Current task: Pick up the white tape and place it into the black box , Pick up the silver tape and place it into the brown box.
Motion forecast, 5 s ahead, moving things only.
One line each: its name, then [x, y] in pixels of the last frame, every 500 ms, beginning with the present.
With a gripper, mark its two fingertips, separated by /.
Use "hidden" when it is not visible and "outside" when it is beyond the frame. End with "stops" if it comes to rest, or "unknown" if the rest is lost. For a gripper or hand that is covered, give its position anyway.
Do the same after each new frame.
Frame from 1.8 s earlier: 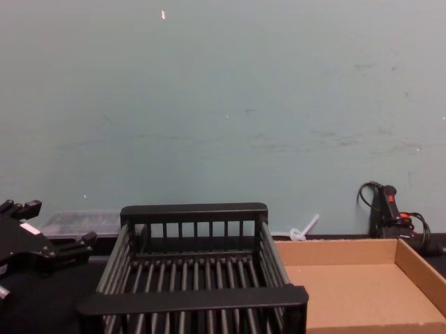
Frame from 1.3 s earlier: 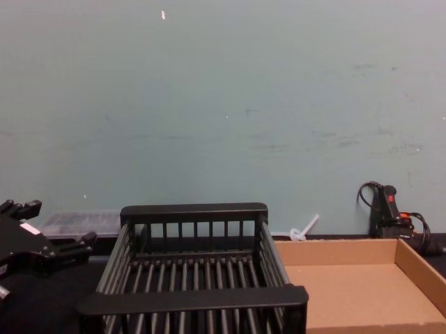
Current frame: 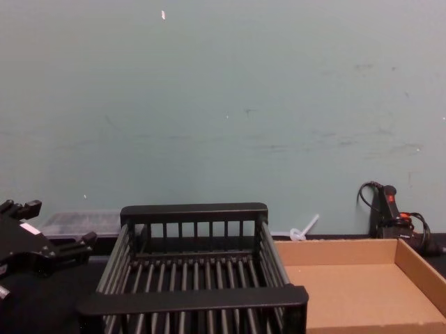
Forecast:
white tape roll: hidden hidden hidden hidden [322, 253] [274, 239] [254, 238] [253, 258] [253, 277] [253, 285] [253, 285]
right gripper: outside outside outside outside [337, 232]/[341, 228] [288, 217]/[292, 214] [268, 214]/[274, 208] [261, 217]/[281, 204] [255, 220]/[287, 199] [252, 222]/[293, 195] [273, 218]/[316, 188]

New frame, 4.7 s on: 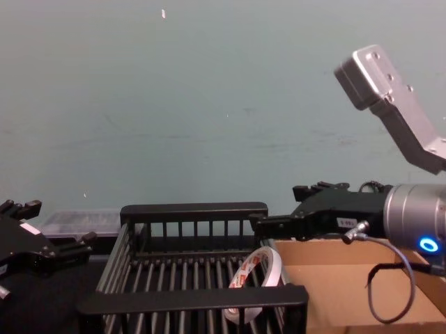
right gripper: [252, 222]/[295, 193] [287, 216]/[330, 185] [344, 263]/[381, 219] [347, 314]/[384, 284] outside outside outside outside outside outside outside

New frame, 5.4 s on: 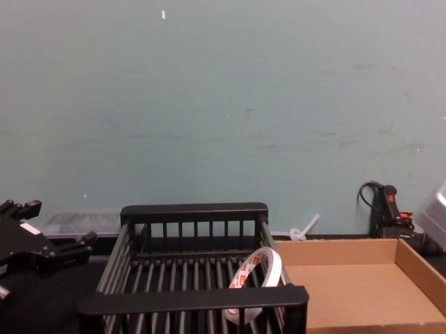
silver tape roll: hidden hidden [363, 282] [369, 265] [370, 276] [373, 307] stops
right gripper: outside [354, 333]/[359, 331] [362, 264]/[366, 260] [369, 249]/[374, 246] [369, 250]/[376, 245] [361, 253]/[385, 239] [353, 256]/[395, 234] [354, 246]/[401, 220] [365, 236]/[415, 205] [370, 244]/[420, 211] [373, 254]/[423, 221]

